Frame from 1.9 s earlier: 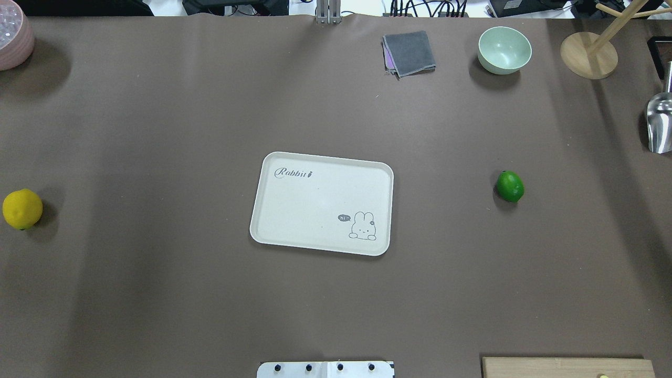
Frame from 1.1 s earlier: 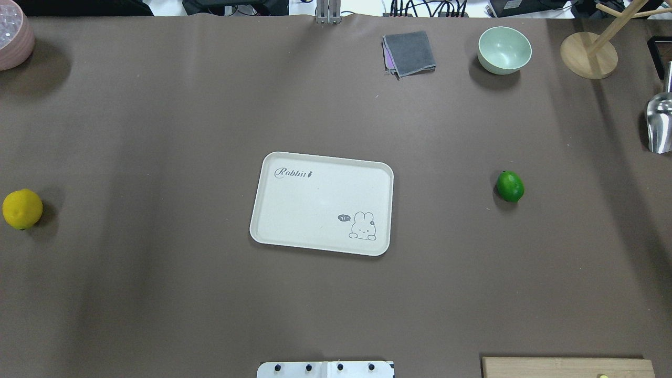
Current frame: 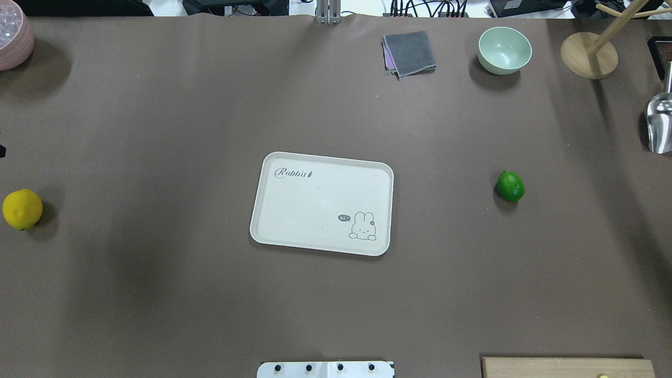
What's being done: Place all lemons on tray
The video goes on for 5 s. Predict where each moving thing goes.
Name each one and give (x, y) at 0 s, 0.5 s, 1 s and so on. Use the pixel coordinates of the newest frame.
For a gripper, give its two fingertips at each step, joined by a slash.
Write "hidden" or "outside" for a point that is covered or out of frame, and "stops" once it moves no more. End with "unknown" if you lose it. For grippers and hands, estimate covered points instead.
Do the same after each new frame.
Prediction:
yellow lemon: (22, 209) (22, 209) (22, 209) (22, 209) (22, 209) (22, 209) (26, 210) (30, 204) (24, 171) (38, 128) (78, 82)
robot's left gripper: outside/(5, 152) outside/(14, 166) outside/(17, 178) outside/(31, 184) (0, 195)/(40, 189) (9, 198)/(45, 192) (18, 199)/(44, 194) (26, 199)/(51, 195) (19, 170)/(45, 167) (28, 119)/(58, 117) (68, 70)/(100, 66)
robot's right gripper: outside outside (663, 129)/outside (624, 131)/(667, 133) (567, 146)/(607, 146) (519, 168)/(556, 165) (501, 187)/(537, 182) (495, 192)/(529, 186) (495, 190)/(526, 184) (498, 190)/(524, 186) (502, 187)/(521, 184)

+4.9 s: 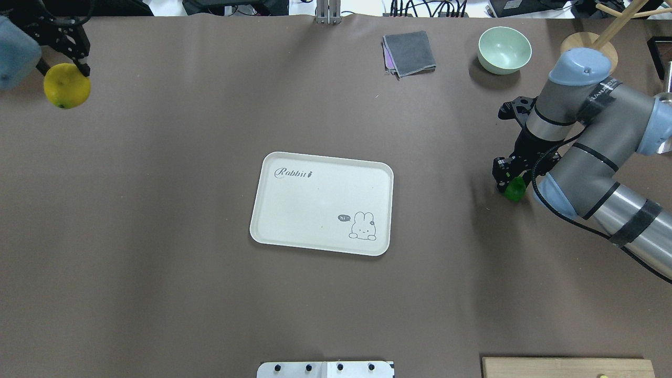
yellow lemon: (67, 86) (128, 75) (199, 115) (261, 153) (282, 179) (282, 189) (277, 192) stops
green lemon: (513, 187) (505, 167) (472, 159) (439, 158) (406, 167) (385, 179) (369, 192) (357, 201) (357, 198) (359, 195) (360, 192)
robot's left gripper: (59, 78)/(91, 75) (120, 66)/(153, 60) (197, 109)/(227, 101) (248, 147)/(275, 139) (272, 175)/(297, 169) (271, 183)/(296, 178) (264, 184)/(292, 178) (251, 167)/(290, 158) (191, 134)/(233, 126) (106, 133)/(151, 129) (27, 132)/(73, 130)
robot's right gripper: (501, 189)/(521, 186) (496, 168)/(516, 166) (464, 154)/(484, 154) (426, 159)/(445, 157) (393, 169)/(412, 165) (374, 183)/(392, 178) (359, 196)/(376, 189) (351, 198)/(382, 186) (377, 155)/(409, 148) (439, 117)/(472, 116) (513, 124)/(545, 123)

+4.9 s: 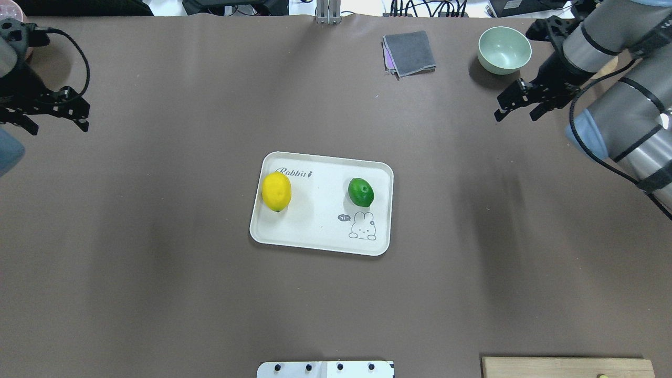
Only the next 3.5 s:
robot's left gripper: (42, 131)/(89, 128) outside/(6, 145) outside outside outside outside outside outside
robot's right gripper: (498, 120)/(531, 119) (573, 148)/(607, 147) (650, 152)/outside outside outside outside stops

